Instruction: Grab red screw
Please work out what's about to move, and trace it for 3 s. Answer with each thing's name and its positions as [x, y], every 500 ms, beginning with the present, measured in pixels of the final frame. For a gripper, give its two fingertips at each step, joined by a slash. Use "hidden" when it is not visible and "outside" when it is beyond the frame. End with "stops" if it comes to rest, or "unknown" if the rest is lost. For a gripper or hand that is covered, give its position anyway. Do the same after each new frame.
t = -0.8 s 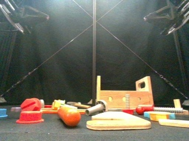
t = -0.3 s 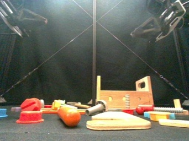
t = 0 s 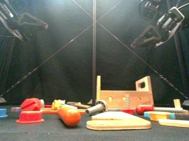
robot's left gripper: [45, 25]/[45, 25] [47, 34]/[47, 34] stops
robot's right gripper: [136, 42]/[136, 42] [137, 57]/[137, 57] [136, 80]/[136, 80] [136, 82]/[128, 86] [131, 90]/[123, 93] [133, 97]/[126, 97] [132, 97]/[126, 98]

